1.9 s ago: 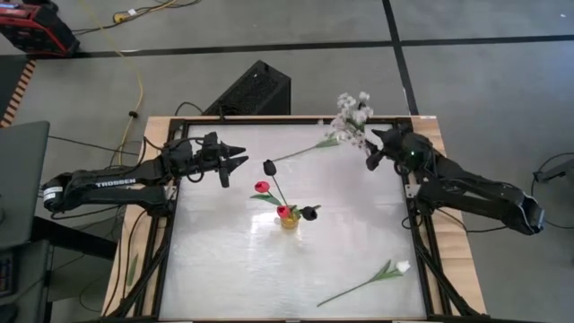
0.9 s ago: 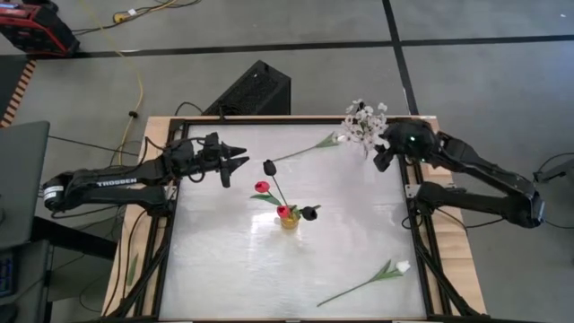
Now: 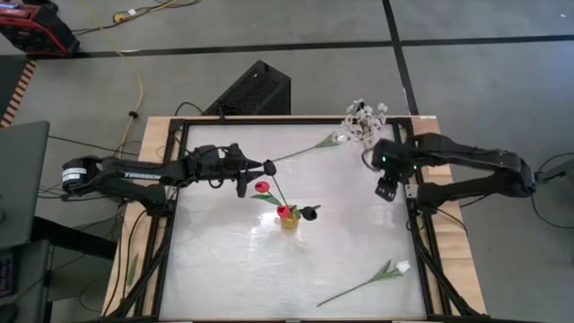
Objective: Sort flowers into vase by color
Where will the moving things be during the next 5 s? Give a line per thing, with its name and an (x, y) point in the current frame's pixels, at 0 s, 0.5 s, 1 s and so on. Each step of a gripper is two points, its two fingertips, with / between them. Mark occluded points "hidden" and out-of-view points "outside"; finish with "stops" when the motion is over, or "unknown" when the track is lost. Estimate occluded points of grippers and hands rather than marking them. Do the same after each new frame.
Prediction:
white tulip: (371, 281) (371, 281) (371, 281) (356, 272) (341, 264) (323, 251) (303, 235) (302, 233) (303, 234) (304, 231) (308, 245)
robot's left gripper: (263, 166)/(265, 172) (267, 190)/(268, 198) (264, 221)/(265, 230) (281, 254)/(280, 264) (289, 259)/(289, 268) (289, 249)/(291, 256) (289, 251)/(290, 257) (288, 251)/(289, 257) (290, 252)/(290, 252) (291, 249)/(291, 249) (294, 242)/(294, 242)
robot's right gripper: (380, 188)/(386, 178) (368, 240)/(369, 228) (374, 292)/(371, 281) (369, 288)/(366, 279) (360, 278)/(359, 278) (310, 251)/(310, 251) (299, 237)/(299, 237) (299, 235)/(299, 235) (299, 236)/(299, 236) (301, 236)/(300, 235) (322, 260)/(319, 252)

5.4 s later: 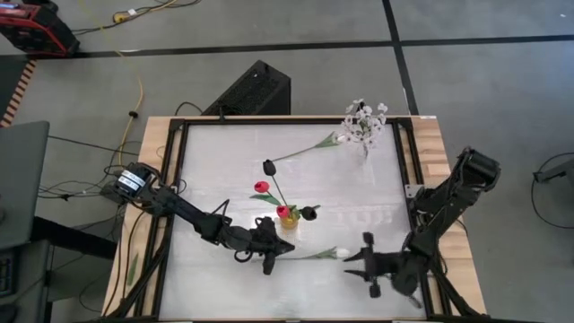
white tulip: (310, 257) (310, 257) (310, 257) (313, 253) (321, 243) (336, 257) (340, 257) (341, 249) (364, 216) (391, 178) (419, 140)
robot's left gripper: (295, 247)/(295, 247) (294, 259)/(294, 265) (293, 253)/(294, 263) (290, 257)/(290, 257) (299, 250)/(299, 250) (307, 263)/(307, 263) (309, 263)/(309, 263) (313, 253)/(313, 253) (313, 250)/(314, 253) (300, 237)/(302, 248) (299, 238)/(302, 249)
robot's right gripper: (344, 270)/(343, 261) (342, 273)/(340, 264) (341, 272)/(339, 263) (341, 276)/(340, 266) (350, 300)/(346, 290) (330, 270)/(328, 260) (320, 262)/(318, 252) (317, 257)/(315, 247) (317, 251)/(317, 251) (351, 216)/(351, 215) (402, 143)/(402, 143)

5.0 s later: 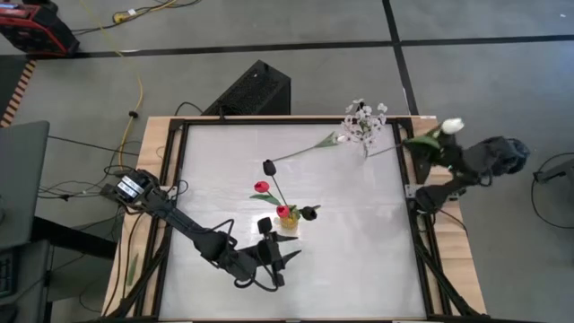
white tulip: (419, 140) (426, 132) (419, 135) (413, 137) (404, 133) (396, 125) (397, 115) (397, 113) (391, 117) (375, 121) (371, 121)
robot's left gripper: (299, 238)/(302, 249) (305, 231)/(308, 241) (309, 230)/(311, 241) (309, 231)/(311, 242) (309, 233)/(311, 244) (307, 233)/(309, 244) (307, 232)/(308, 243) (308, 230)/(309, 241) (307, 230)/(309, 241) (307, 231)/(309, 242) (294, 264)/(292, 275)
robot's right gripper: (402, 143)/(402, 143) (411, 134)/(411, 133) (405, 134)/(405, 133) (397, 141)/(398, 141) (390, 139)/(390, 138) (383, 132)/(383, 132) (385, 123)/(385, 123) (386, 119)/(386, 118) (380, 126)/(381, 125) (376, 131)/(380, 126) (391, 140)/(398, 132)

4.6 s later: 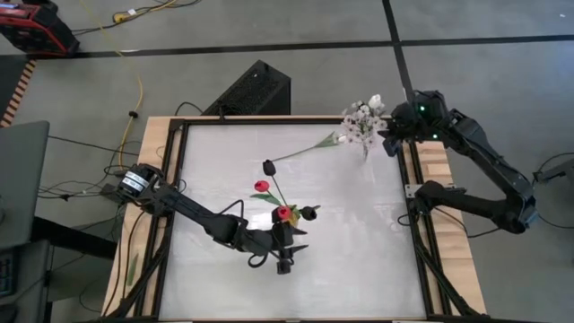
white tulip: (314, 147) (314, 147) (314, 147) (314, 147) (314, 147) (314, 147) (314, 147) (314, 147) (314, 148) (310, 149) (303, 140)
robot's left gripper: (308, 234)/(309, 245) (286, 268)/(283, 278) (257, 215)/(259, 225) (243, 166)/(247, 174) (252, 142)/(256, 149) (282, 142)/(286, 149) (291, 147)/(293, 154) (293, 149)/(294, 156) (284, 155)/(285, 162) (271, 165)/(271, 166) (266, 153)/(266, 153)
robot's right gripper: (378, 133)/(383, 126) (394, 145)/(400, 138) (394, 164)/(398, 157) (387, 185)/(389, 177) (380, 186)/(380, 177) (380, 190)/(380, 180) (381, 192)/(381, 182) stops

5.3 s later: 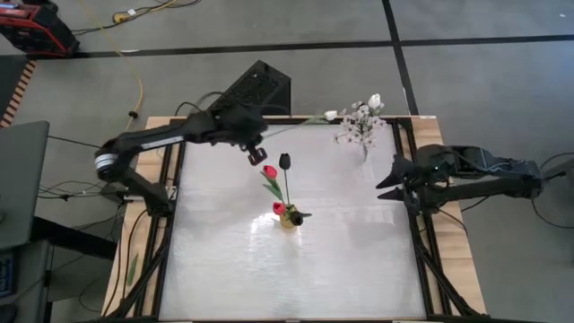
white tulip: (300, 125) (320, 103) (359, 150) (368, 187) (367, 187) (366, 180) (377, 163) (386, 143) (391, 125) (394, 120) (392, 119)
robot's left gripper: (262, 138)/(262, 138) (271, 130)/(271, 130) (280, 162)/(280, 162) (292, 181)/(292, 181) (292, 179)/(292, 179) (289, 176)/(289, 181) (287, 168)/(288, 182) (270, 158)/(272, 172) (252, 140)/(257, 151) (242, 141)/(247, 151) (243, 142)/(248, 152)
robot's right gripper: (377, 198)/(376, 189) (360, 222)/(353, 210) (339, 197)/(336, 182) (316, 184)/(314, 169) (317, 183)/(316, 173) (317, 178)/(316, 177) (353, 171)/(353, 170) (390, 143)/(390, 142) (385, 125)/(386, 124) (383, 125)/(383, 125) (378, 128)/(379, 127)

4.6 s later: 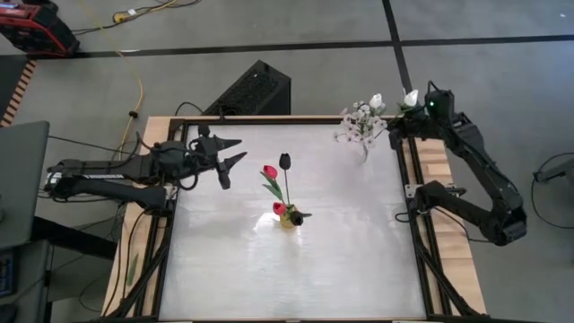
white tulip: (395, 119) (391, 119) (389, 119) (375, 124) stops
robot's left gripper: (242, 141)/(247, 151) (243, 142)/(248, 152) (244, 143)/(248, 153) (244, 143)/(249, 153) (244, 144)/(249, 154) (246, 156)/(250, 166) (246, 192)/(247, 202) (246, 197)/(247, 208) (251, 185)/(251, 196) (236, 177)/(236, 188) (219, 179)/(219, 190)
robot's right gripper: (382, 125)/(383, 125) (377, 128)/(378, 128) (375, 130)/(376, 129) (374, 136)/(380, 130) (382, 140)/(388, 134) (388, 155)/(394, 149) (379, 171)/(383, 163) (359, 185)/(359, 179) (348, 201)/(348, 200) (330, 190)/(330, 189) (343, 183)/(343, 183)

